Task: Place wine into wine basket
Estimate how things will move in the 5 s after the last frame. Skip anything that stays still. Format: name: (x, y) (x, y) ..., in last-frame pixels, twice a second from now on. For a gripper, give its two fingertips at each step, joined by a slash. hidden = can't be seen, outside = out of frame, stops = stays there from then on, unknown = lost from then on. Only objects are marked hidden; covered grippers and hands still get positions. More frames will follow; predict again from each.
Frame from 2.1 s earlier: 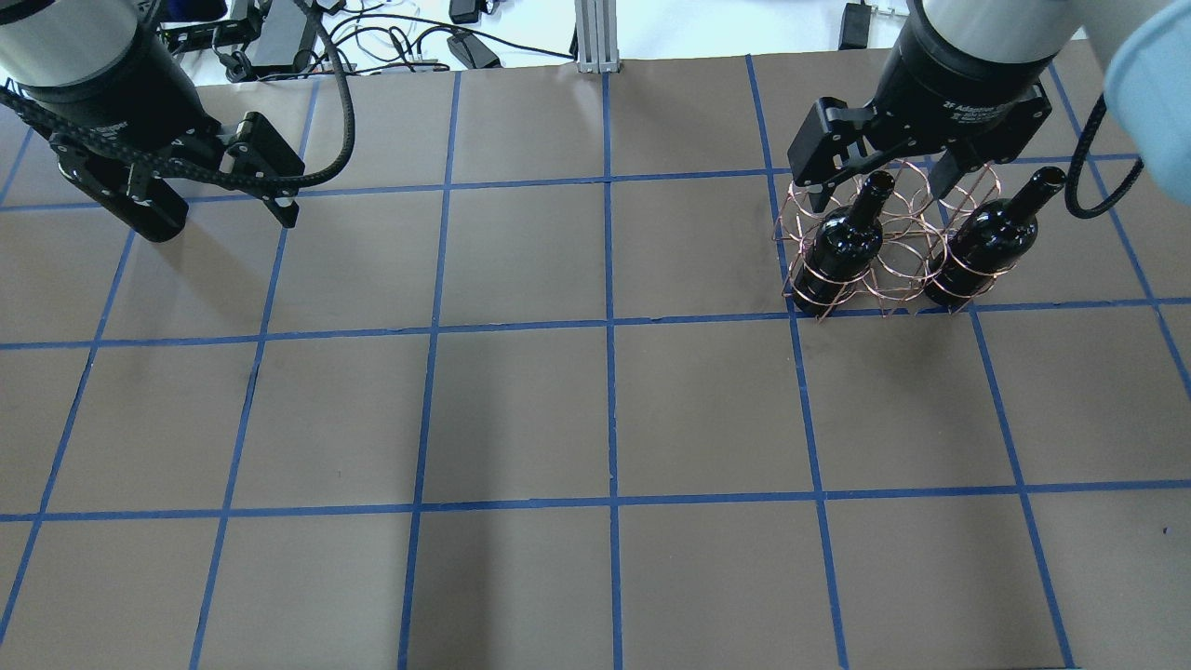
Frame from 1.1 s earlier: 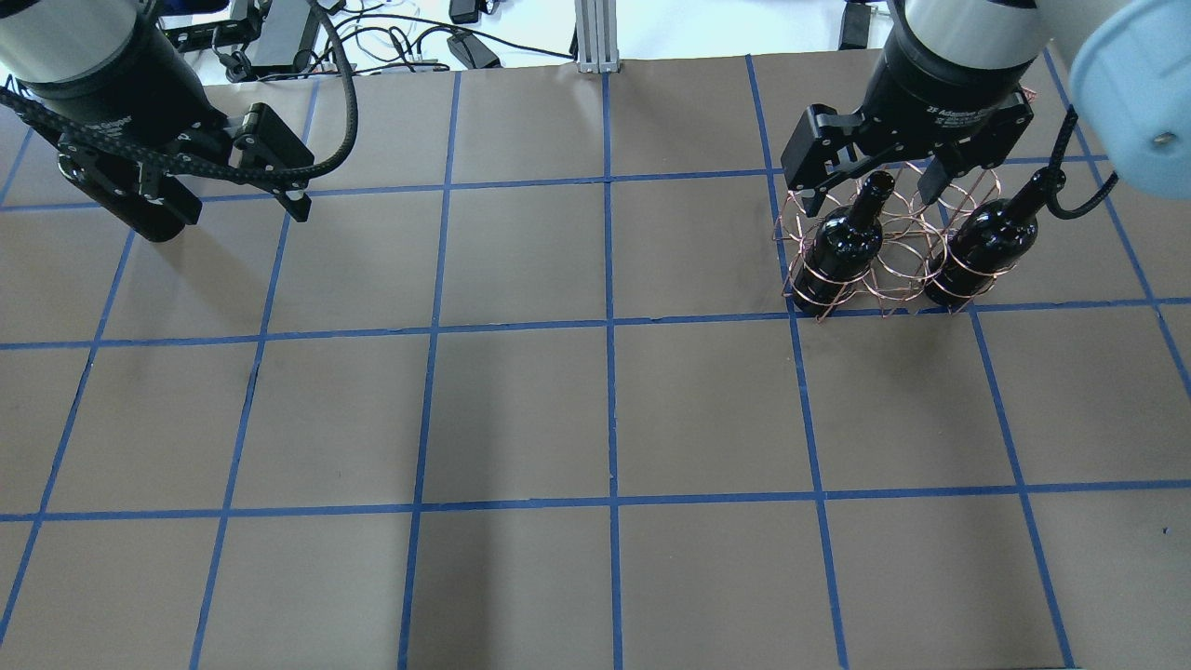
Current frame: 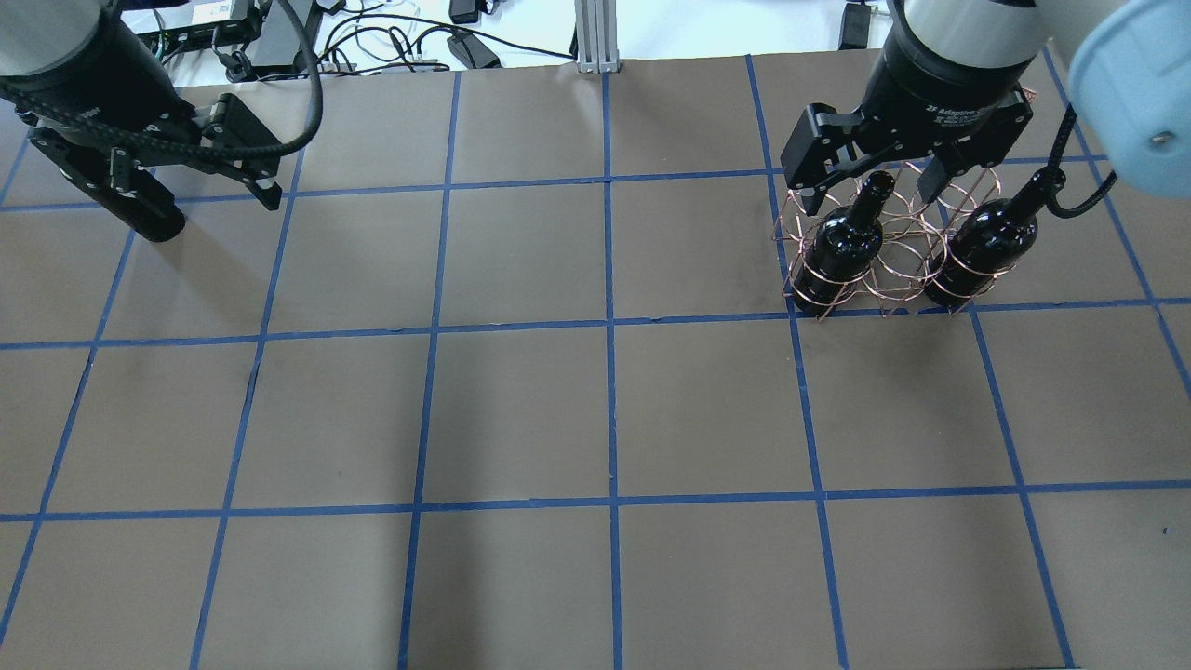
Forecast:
dark wine bottle: (112, 180) (112, 180) (112, 180) (112, 180) (112, 180) (112, 180) (112, 180) (110, 180) (107, 179) (129, 176) (190, 175)
robot's left gripper: (147, 193)/(242, 181) (26, 146)/(113, 138) outside/(47, 129) (1, 120)/(70, 121) (15, 123)/(82, 124) (23, 127)/(84, 129) (34, 129)/(82, 131) (49, 131)/(75, 133) (43, 127)/(66, 128) (64, 120)/(87, 120) (129, 117)/(153, 116)

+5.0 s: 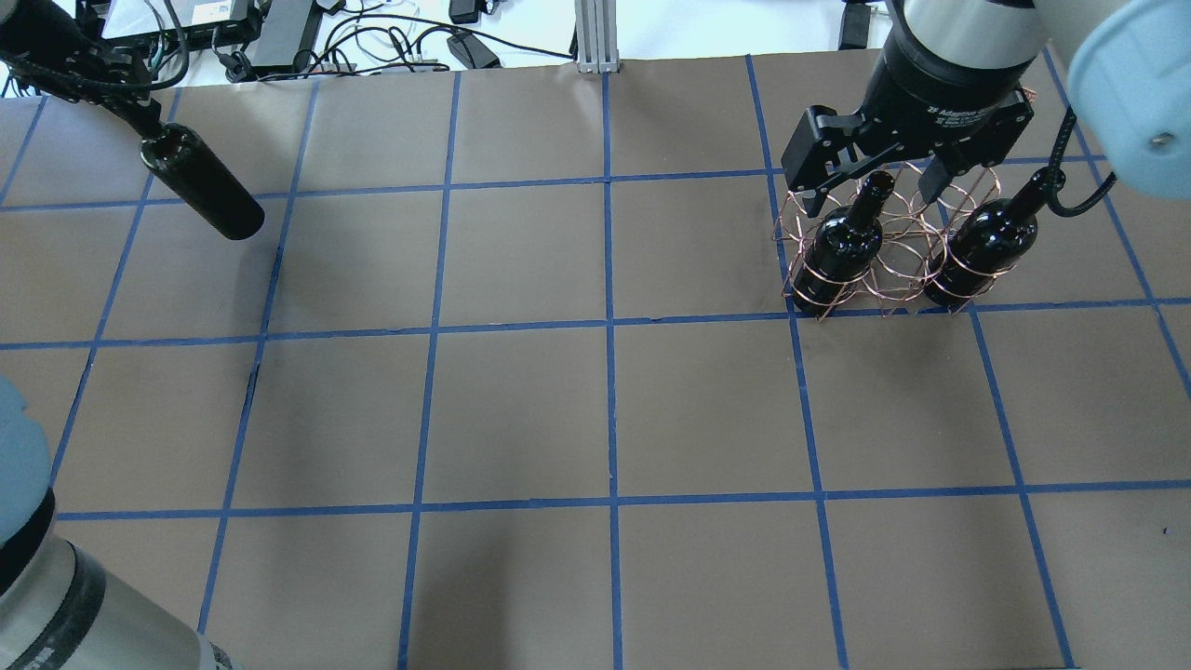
dark wine bottle: (194, 175) (283, 180) (368, 205) (412, 245) (430, 277) (434, 284) (435, 293) (434, 303) stops
robot's left gripper: (134, 116)/(158, 116) (229, 120)/(254, 117) (323, 143)/(349, 139) (372, 188)/(400, 185) (393, 220)/(421, 217) (398, 233)/(426, 231) (396, 241)/(424, 239) (398, 255)/(426, 253) (387, 257)/(435, 254) (308, 186)/(399, 178) (193, 153)/(286, 147)

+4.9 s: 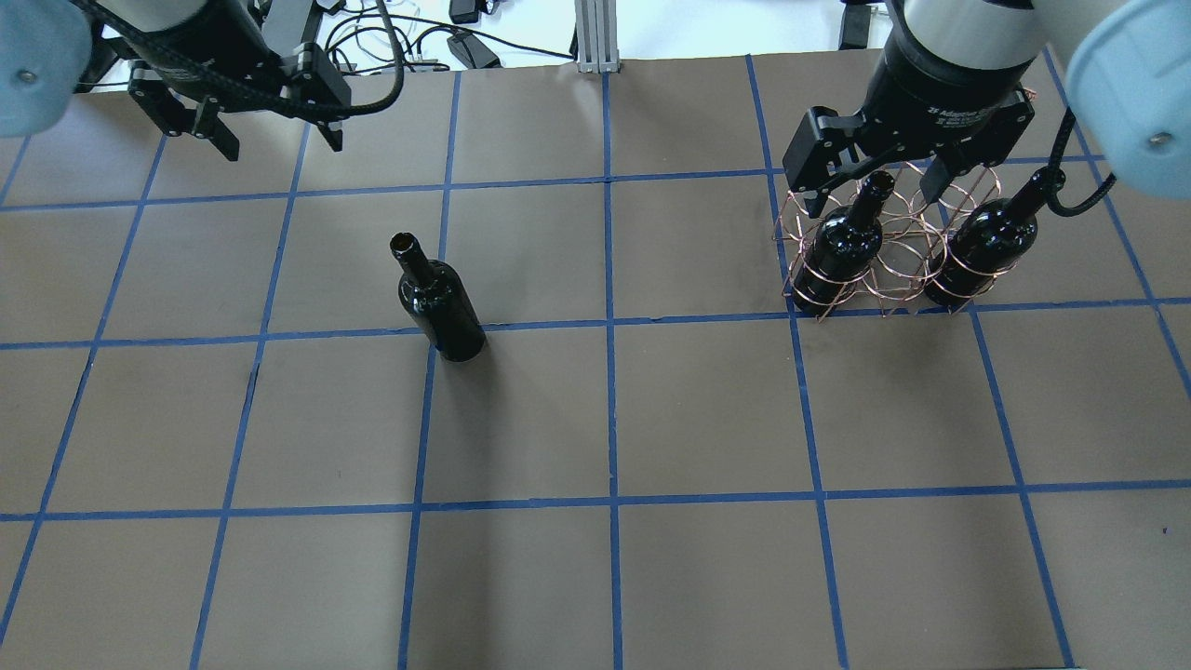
robot's left gripper: (214, 153)/(308, 145) (142, 156)/(235, 155) (109, 158)/(205, 157) (57, 164)/(157, 158) (59, 177)/(159, 171) (60, 187)/(161, 180) stops
robot's right gripper: (817, 202)/(925, 189) (816, 202)/(925, 189) (818, 202)/(928, 188) (821, 200)/(930, 188) (807, 189)/(913, 178) (712, 142)/(811, 140) (538, 160)/(628, 170) (426, 224)/(509, 240) (396, 250)/(474, 266) (404, 251)/(478, 265) (418, 251)/(467, 261)

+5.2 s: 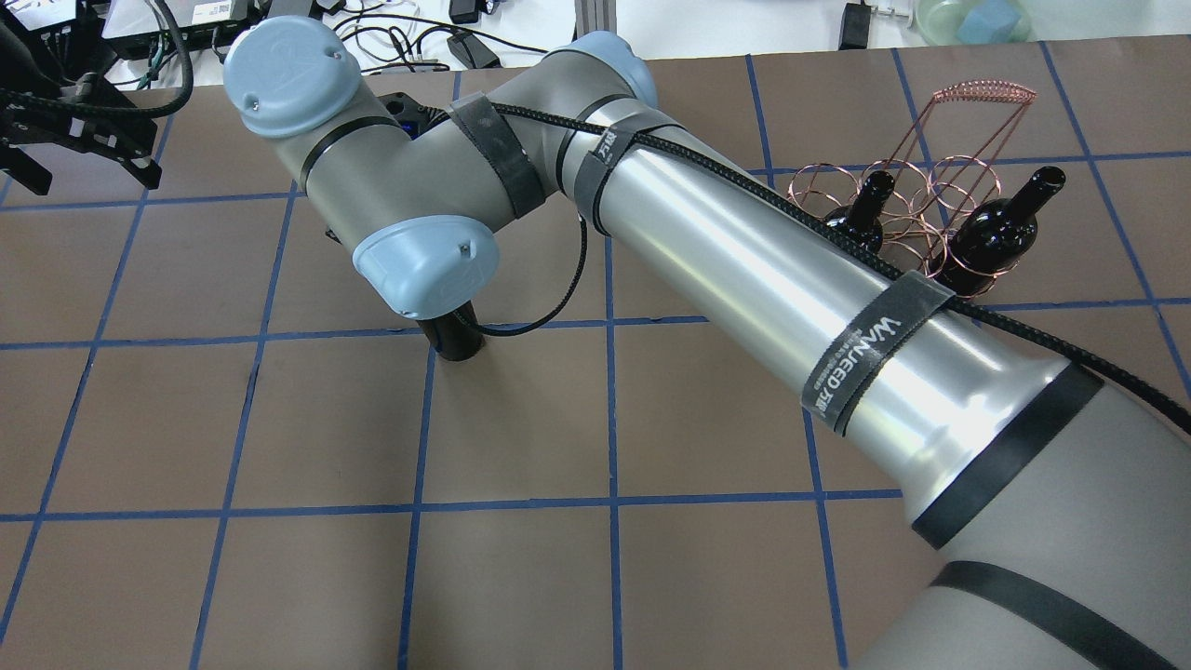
dark wine bottle: (437, 303) (436, 300) (532, 293) (623, 296) (797, 287) (932, 248) (963, 207) (958, 189) (943, 190) (930, 208) (916, 234)
robot's right gripper: (429, 254)/(458, 259) (430, 254)/(455, 259) (494, 227)/(522, 231) (673, 246)/(704, 245) (858, 225)/(891, 219) (958, 196)/(991, 186) (999, 131)/(1034, 121) (983, 114)/(1015, 106) (975, 118)/(1006, 109) (955, 153)/(984, 145) (943, 172)/(970, 165)

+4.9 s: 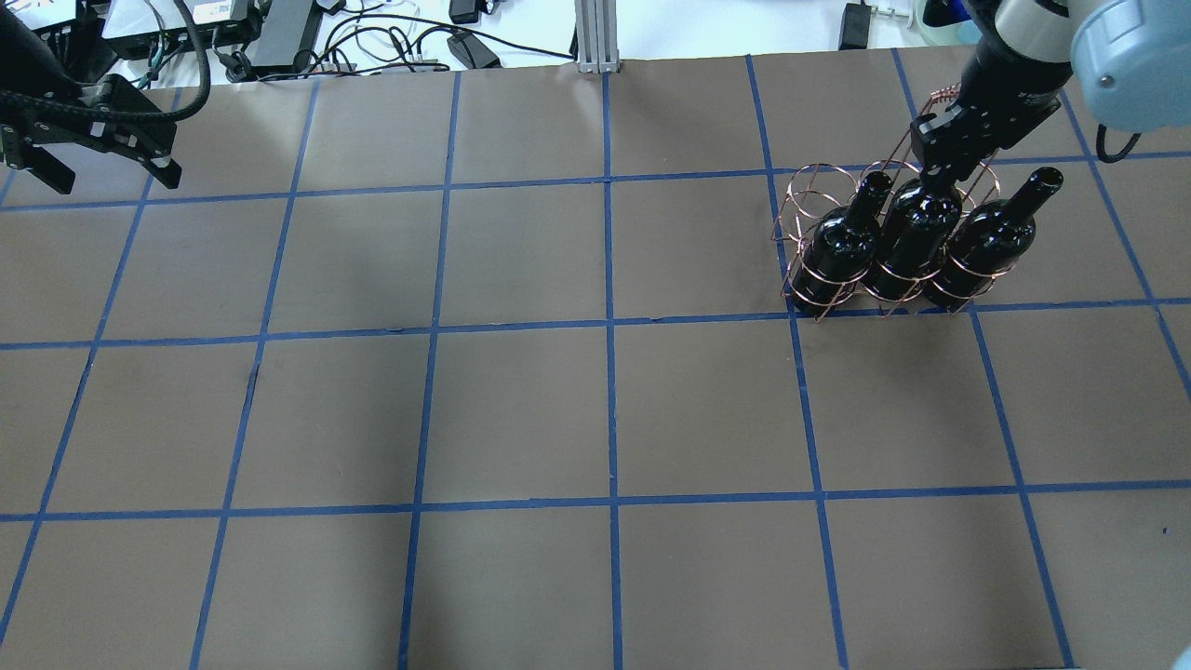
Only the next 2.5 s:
robot's left gripper: (77, 187)/(175, 181) (76, 187)/(174, 182) (77, 188)/(176, 183) (146, 186)/(243, 187) (188, 187)/(288, 188) (193, 187)/(293, 189)
robot's right gripper: (943, 171)/(971, 163) (936, 169)/(982, 156) (945, 131)/(1043, 105) (917, 148)/(1033, 127) (821, 177)/(934, 162) (806, 182)/(921, 178)

